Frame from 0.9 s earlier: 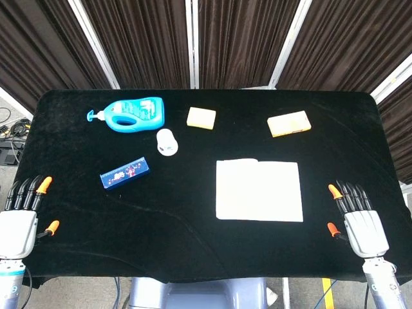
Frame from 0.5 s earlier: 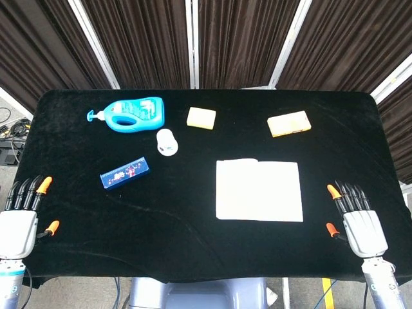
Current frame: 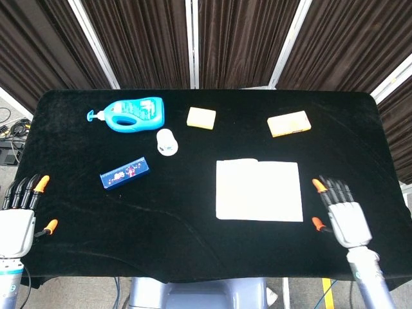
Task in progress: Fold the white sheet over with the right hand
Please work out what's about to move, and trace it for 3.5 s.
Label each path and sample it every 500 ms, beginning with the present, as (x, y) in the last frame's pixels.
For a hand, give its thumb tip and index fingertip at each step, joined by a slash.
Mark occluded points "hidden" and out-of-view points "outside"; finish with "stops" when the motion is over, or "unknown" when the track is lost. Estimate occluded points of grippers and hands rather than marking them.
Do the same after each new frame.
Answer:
white open notebook: (259, 191) (259, 191) (259, 191) (259, 191) (259, 190) (265, 182) (276, 183) (277, 188)
right robot hand: (314, 218)/(314, 180) (259, 222)/(258, 185) (247, 224)/(244, 189) (241, 222)/(238, 188) (238, 218)/(238, 185) (242, 202)/(246, 174) (270, 192)/(279, 163) (296, 206)/(303, 172)

